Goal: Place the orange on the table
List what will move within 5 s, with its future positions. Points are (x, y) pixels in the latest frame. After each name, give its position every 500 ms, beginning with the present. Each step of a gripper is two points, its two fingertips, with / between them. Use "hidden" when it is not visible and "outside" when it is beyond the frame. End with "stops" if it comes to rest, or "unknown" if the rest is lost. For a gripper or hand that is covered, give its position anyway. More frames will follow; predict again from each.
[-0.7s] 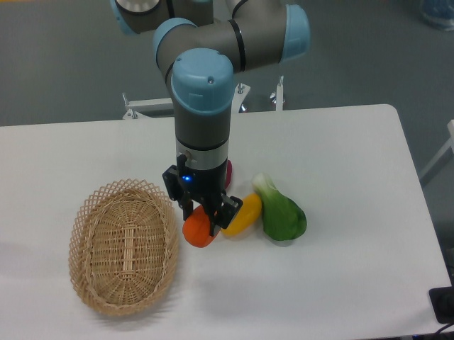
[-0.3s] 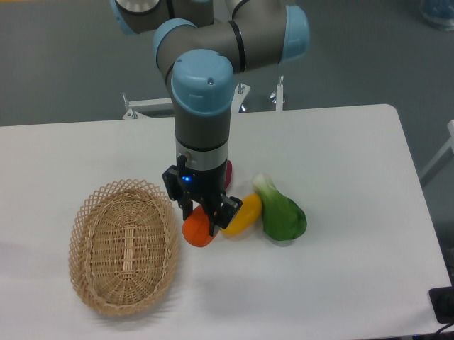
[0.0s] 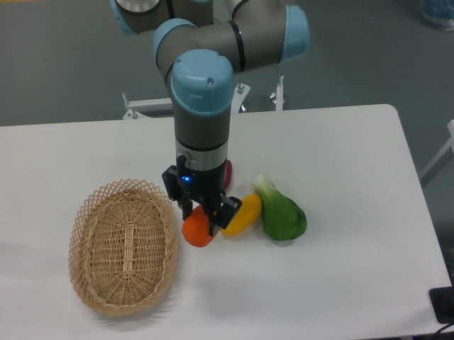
orange fruit: (199, 228) (202, 240) (211, 261) (215, 264) (217, 262) (218, 260) (220, 258) (222, 258) stops
gripper: (211, 232)/(189, 219) (211, 238)/(189, 226) (223, 263)/(202, 251) (231, 271)/(210, 260) (228, 265)/(209, 253) (232, 263)/(213, 252) (231, 262)/(211, 251) (233, 263)/(209, 250) (239, 269)/(211, 253) (253, 269)/(215, 248) (268, 250)/(228, 228)

